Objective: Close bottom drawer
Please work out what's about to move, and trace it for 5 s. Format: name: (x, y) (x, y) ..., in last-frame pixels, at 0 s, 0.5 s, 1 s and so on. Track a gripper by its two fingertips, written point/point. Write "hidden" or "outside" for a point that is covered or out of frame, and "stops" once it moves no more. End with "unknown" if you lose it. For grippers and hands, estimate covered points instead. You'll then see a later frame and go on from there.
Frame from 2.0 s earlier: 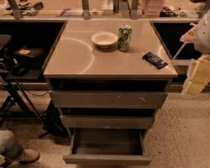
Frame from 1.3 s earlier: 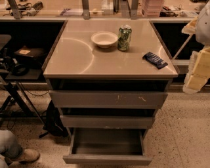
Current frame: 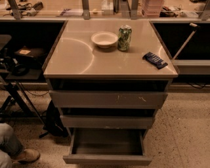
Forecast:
robot gripper: outside outside outside outside (201, 164)/(209, 167) (190, 166)/(199, 167) outside outside outside outside outside

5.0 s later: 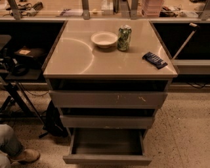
robot gripper: outside (148, 162)/(149, 167) (148, 163)/(150, 167) (149, 164)/(150, 167) (150, 164)/(151, 167) (151, 165)/(152, 167) (149, 165)/(150, 167) (151, 166)/(152, 167) (150, 166)/(151, 167) outside (143, 163)/(141, 167)

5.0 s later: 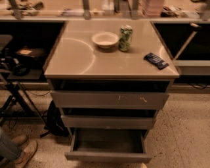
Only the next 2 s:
grey bottom drawer: (108, 144) (108, 139) (108, 134) (108, 132) (108, 129)
robot gripper: (143, 163)/(141, 167) (133, 157)/(131, 167) (125, 151)/(123, 167) (129, 146)/(126, 167) (132, 139)/(123, 162)

